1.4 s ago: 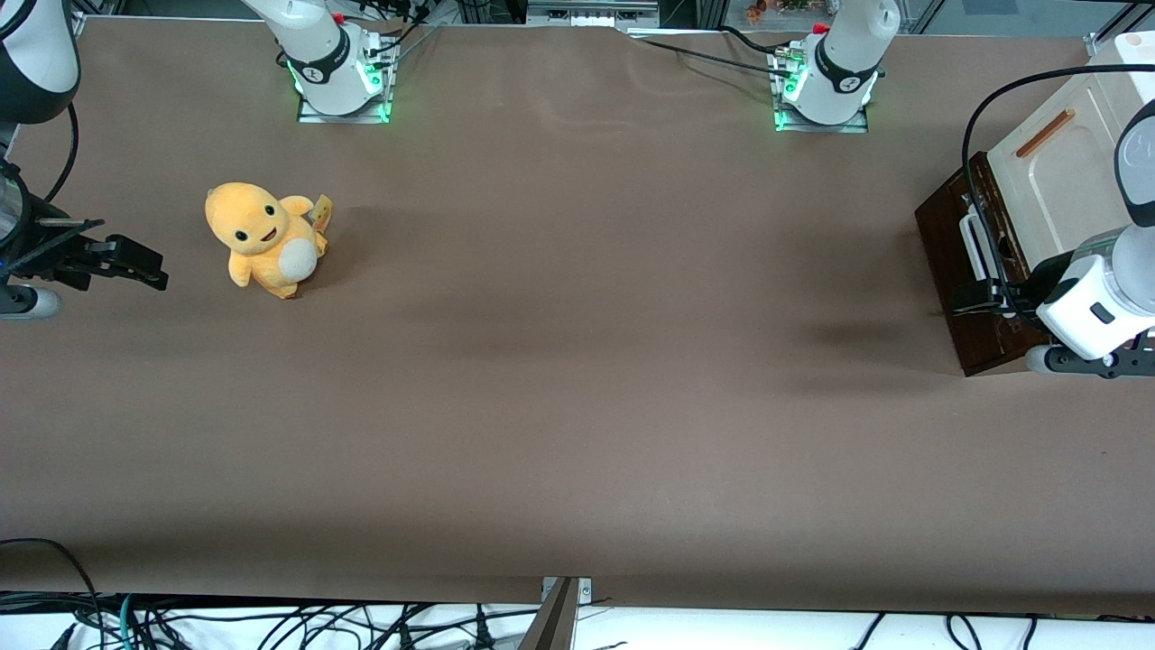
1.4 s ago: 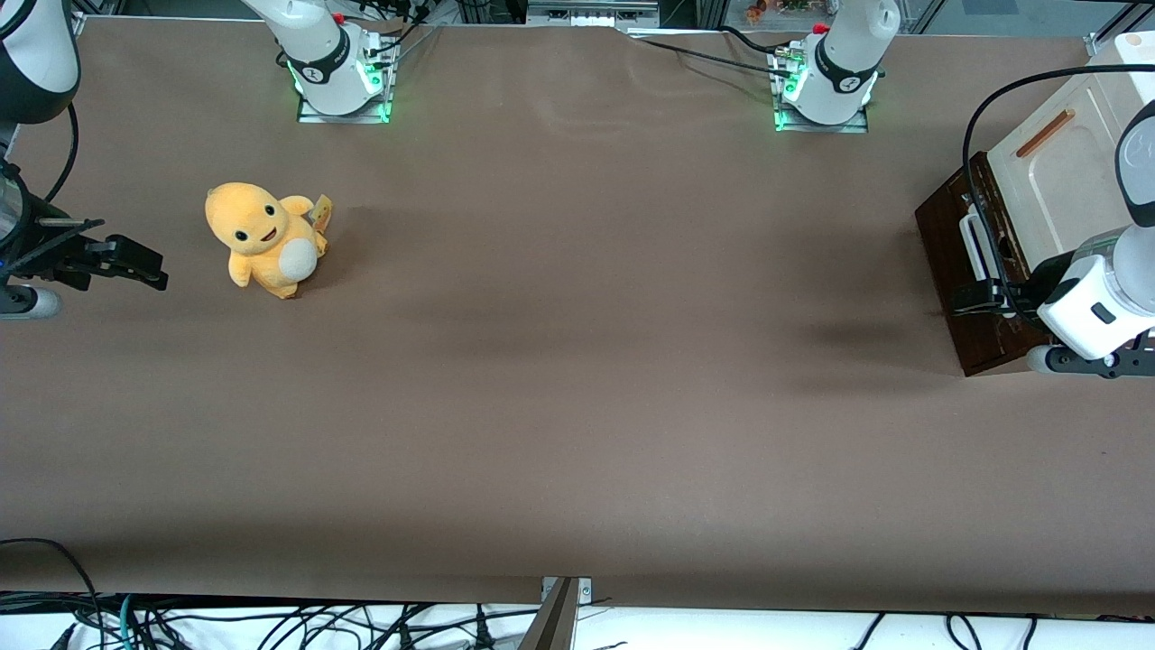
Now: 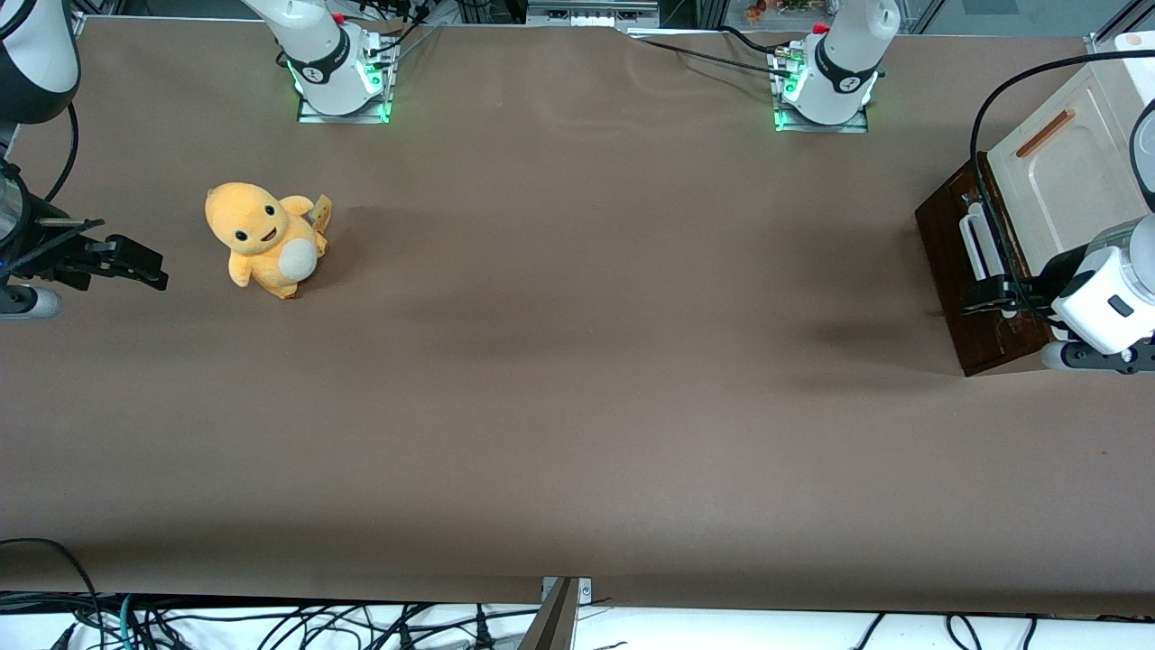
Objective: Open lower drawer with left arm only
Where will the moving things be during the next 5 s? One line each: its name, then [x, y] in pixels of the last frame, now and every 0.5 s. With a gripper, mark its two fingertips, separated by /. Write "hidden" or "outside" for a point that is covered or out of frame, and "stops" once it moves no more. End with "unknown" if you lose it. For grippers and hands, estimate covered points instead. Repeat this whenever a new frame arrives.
gripper: [963, 307]/[1032, 309] [972, 297]/[1043, 299] [977, 284]/[1055, 284] [969, 277]/[1051, 270] [946, 276]/[1022, 261] [930, 269]/[992, 248] [925, 265]/[978, 241] [921, 272]/[965, 247] [927, 275]/[966, 252] [932, 275]/[969, 255] [937, 277]/[975, 259]

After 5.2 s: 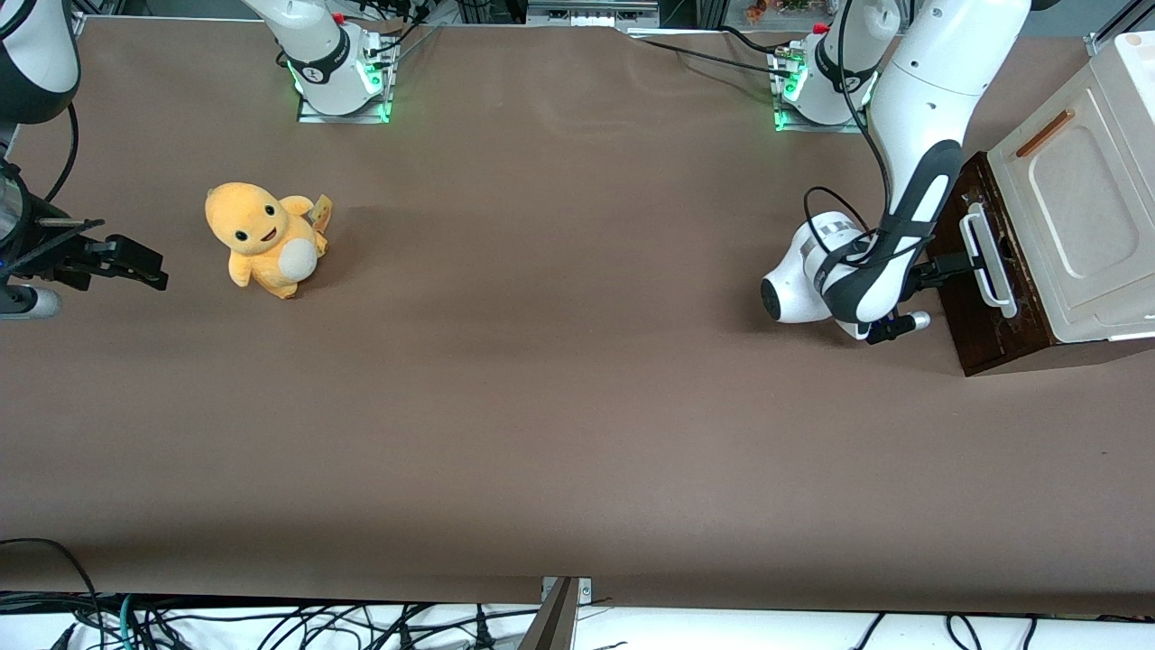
dark wooden drawer with white handle: [1018, 258] [1018, 258] [1018, 258] [1018, 258] [1018, 258] [1018, 258] [1018, 258] [1018, 258] [1012, 258] [1000, 258] [992, 258]
gripper: [942, 279]/[980, 261] [948, 278]/[985, 263] [955, 278]/[994, 265] [963, 279]/[1002, 267] [969, 279]/[1000, 269] [978, 278]/[998, 271] [984, 277]/[995, 273] [985, 277]/[994, 274] [978, 277]/[987, 274] [961, 279]/[970, 276] [951, 279]/[960, 276]

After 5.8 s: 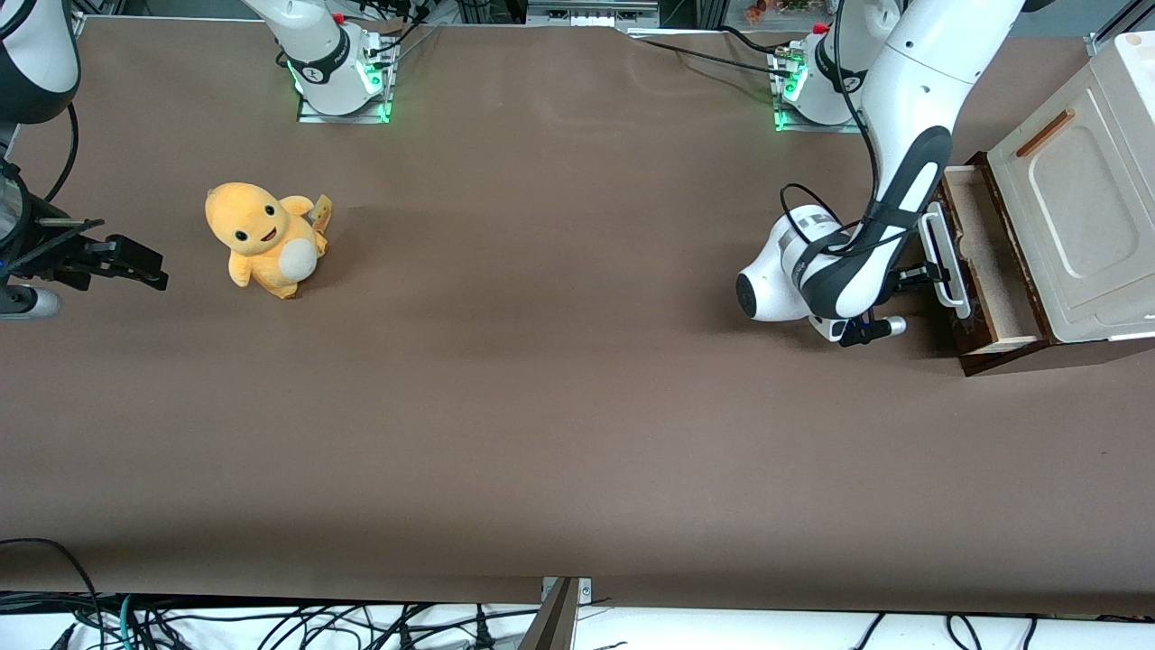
gripper: [940, 277]/[948, 274] [931, 274]/[939, 270] [930, 273]/[939, 270] [930, 273]/[939, 270] [930, 273]/[938, 270] [928, 274]/[937, 270] [927, 274]/[935, 270] [926, 274]/[934, 271] [925, 274]/[934, 271] stops

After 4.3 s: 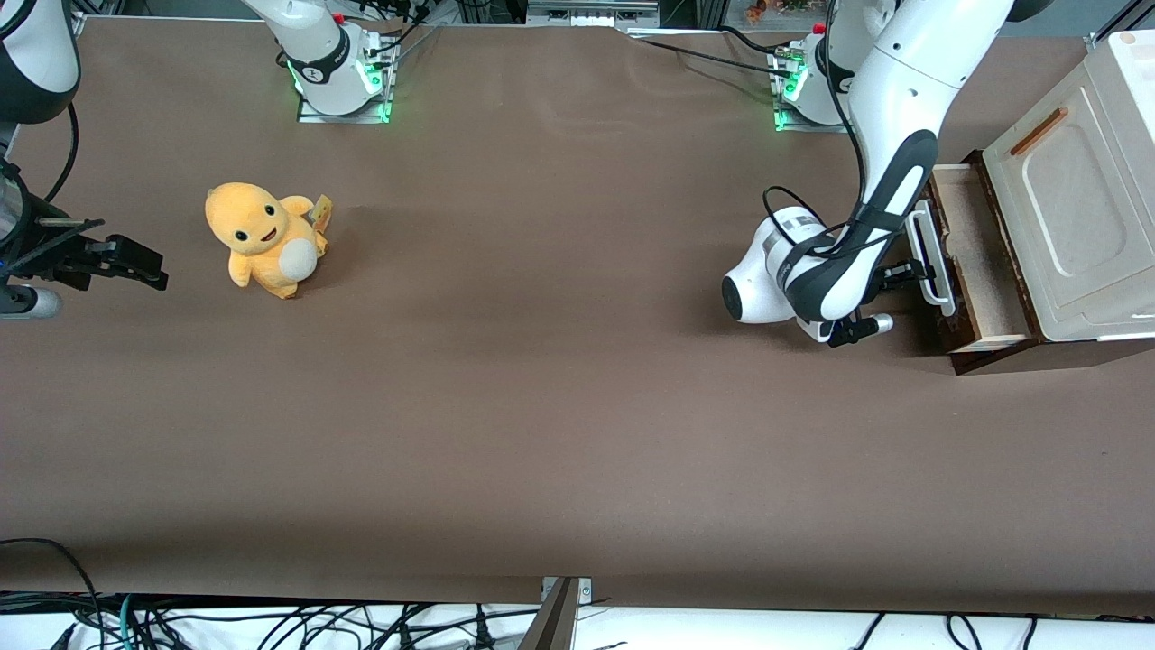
gripper: [925, 274]/[933, 271] [919, 273]/[927, 270] [905, 272]/[933, 259] [896, 274]/[930, 258] [861, 286]/[906, 266] [850, 296]/[907, 281] [872, 302]/[941, 292] [920, 302]/[996, 297] [950, 313]/[1025, 311] [975, 327]/[1044, 325] [950, 328]/[1019, 330]

